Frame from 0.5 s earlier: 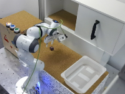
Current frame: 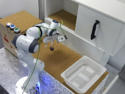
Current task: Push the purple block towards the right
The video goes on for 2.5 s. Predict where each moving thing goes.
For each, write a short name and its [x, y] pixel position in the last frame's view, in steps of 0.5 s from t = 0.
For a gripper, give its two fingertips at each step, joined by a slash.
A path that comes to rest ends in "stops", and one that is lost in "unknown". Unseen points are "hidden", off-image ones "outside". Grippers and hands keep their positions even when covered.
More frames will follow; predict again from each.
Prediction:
gripper: [53, 42]/[48, 44] [50, 43]/[43, 43] [49, 44]/[43, 41] [48, 44]/[42, 41] [47, 43]/[44, 41] [48, 43]/[48, 43]

